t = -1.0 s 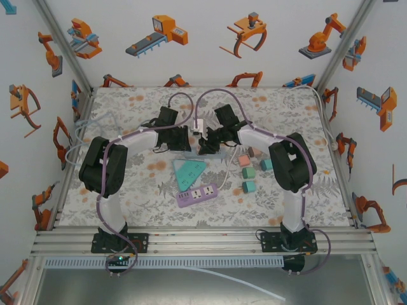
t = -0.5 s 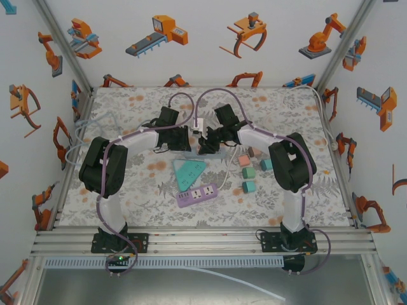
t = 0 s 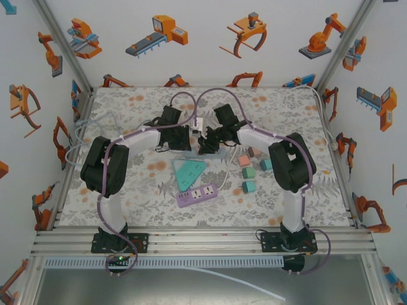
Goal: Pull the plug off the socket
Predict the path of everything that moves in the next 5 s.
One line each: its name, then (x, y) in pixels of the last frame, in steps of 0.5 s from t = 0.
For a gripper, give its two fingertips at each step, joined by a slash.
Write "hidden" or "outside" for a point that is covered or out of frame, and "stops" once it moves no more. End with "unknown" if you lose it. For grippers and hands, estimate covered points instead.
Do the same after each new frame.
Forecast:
pink cube plug: (203, 149) (203, 147) (204, 138) (241, 134) (261, 158) (259, 174) (255, 173) (256, 175) stops
green cube plug: (249, 173) (249, 173) (249, 173) (249, 173) (249, 173) (245, 171) (240, 170) stops
robot's left gripper: (185, 142)/(191, 142) (185, 142)/(191, 142) (185, 142)/(192, 142) (189, 125)/(198, 126) (191, 137)/(203, 144) (190, 138)/(202, 146) (187, 136)/(201, 143) (183, 135)/(199, 142) (141, 138)/(164, 141) (113, 145)/(136, 143) (109, 148)/(130, 144)
robot's right gripper: (192, 147)/(193, 142) (192, 144)/(193, 139) (195, 134)/(196, 127) (238, 105)/(243, 106) (271, 150)/(275, 154) (265, 162)/(269, 166) (260, 162)/(263, 166) (267, 163)/(274, 169) (290, 146)/(308, 155) (280, 144)/(301, 149) (279, 141)/(301, 146)

